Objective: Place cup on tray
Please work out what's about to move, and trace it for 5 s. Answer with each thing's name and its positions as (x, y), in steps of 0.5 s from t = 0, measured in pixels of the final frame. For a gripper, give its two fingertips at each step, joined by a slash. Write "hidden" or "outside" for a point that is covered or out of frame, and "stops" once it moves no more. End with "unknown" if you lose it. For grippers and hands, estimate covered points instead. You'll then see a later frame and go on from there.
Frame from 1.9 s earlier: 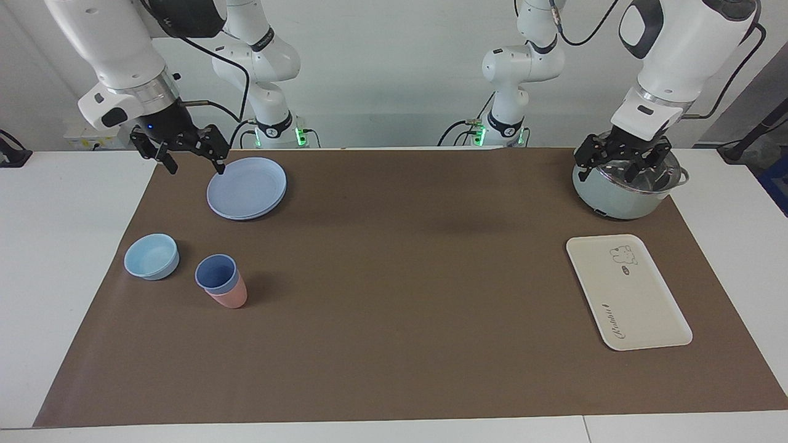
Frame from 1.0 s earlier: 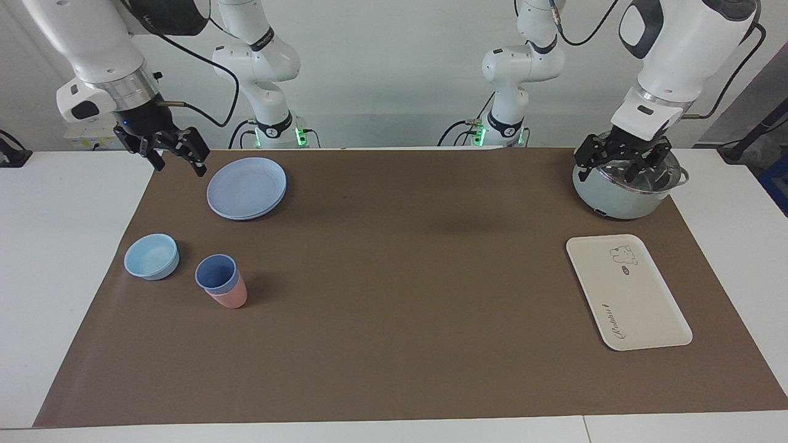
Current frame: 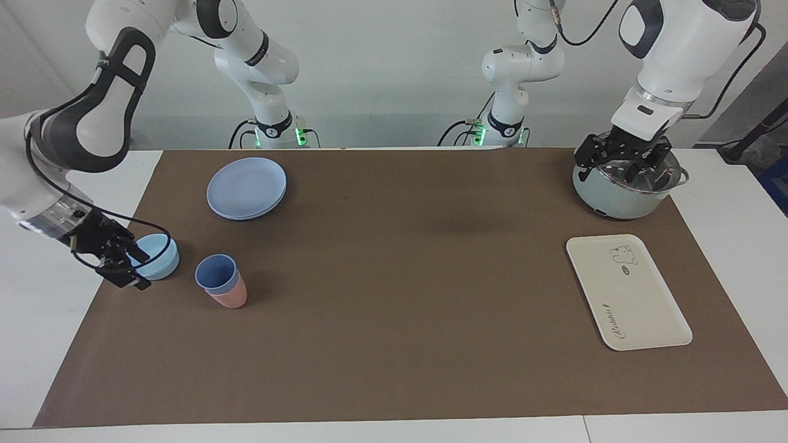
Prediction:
blue cup: (220, 278) (220, 278) (220, 278) (220, 278) (222, 278) (276, 253) (340, 235) (376, 231) (409, 227) (426, 224) (426, 224)
pink cup: (227, 287) (227, 287) (227, 287) (227, 287) (228, 287) (278, 266) (338, 251) (372, 247) (403, 244) (420, 241) (420, 242)
robot's left gripper: (585, 177)/(628, 178) (585, 177)/(628, 178) (585, 177)/(628, 178) (585, 177)/(628, 178) (585, 177)/(628, 178) (585, 177)/(628, 178) (585, 177)/(628, 178) (578, 177)/(621, 178) (505, 187)/(539, 186) (453, 205)/(480, 204) (435, 219)/(456, 218)
robot's right gripper: (145, 261)/(146, 285) (188, 277)/(187, 305) (212, 279)/(209, 309) (223, 279)/(220, 309) (234, 272)/(232, 302) (275, 256)/(280, 281) (335, 237)/(342, 263) (390, 232)/(393, 259) (421, 226)/(422, 253) stops

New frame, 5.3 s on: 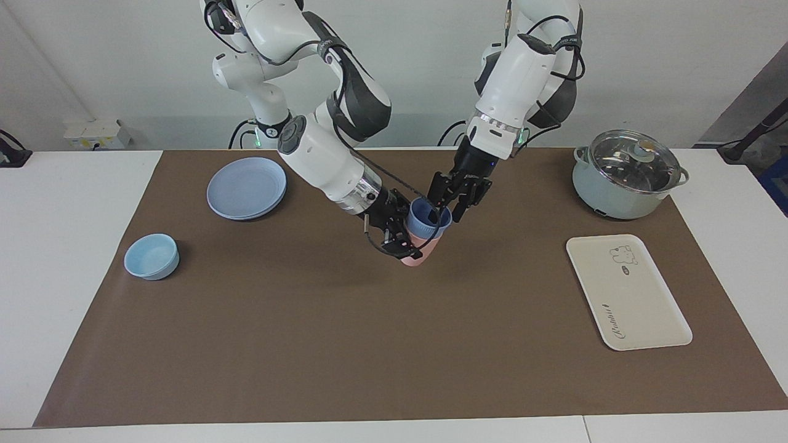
blue cup: (426, 224) (441, 209) (478, 171) (567, 197) (624, 240) (634, 266) (628, 271) stops
pink cup: (420, 242) (412, 246) (403, 250) (328, 275) (263, 278) (234, 279) (236, 284) (230, 287) stops
robot's left gripper: (438, 223)/(451, 223) (449, 213)/(451, 213) (511, 165)/(512, 165) (608, 199)/(610, 199) (661, 248)/(662, 248) (651, 267)/(653, 267) (644, 256)/(676, 260) (614, 211)/(656, 216) (550, 195)/(588, 197) (535, 177)/(574, 176) (575, 157)/(618, 156)
robot's right gripper: (419, 229)/(420, 256) (418, 231)/(418, 258) (396, 244)/(392, 272) (320, 267)/(306, 297) (258, 264)/(243, 292) (252, 271)/(237, 298) (250, 276)/(233, 303) (238, 278)/(220, 305) (206, 268)/(206, 290) (175, 257)/(203, 266) (198, 225)/(234, 226)

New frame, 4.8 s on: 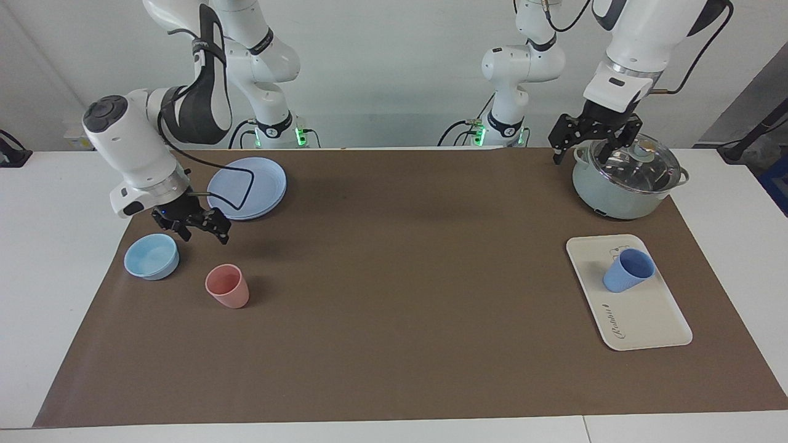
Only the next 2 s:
robot's left gripper: (559, 160)/(601, 159) (590, 156)/(634, 157) (586, 159)/(629, 160) stops
robot's right gripper: (190, 239)/(225, 242) (191, 196)/(232, 196) (191, 168)/(234, 171) stops

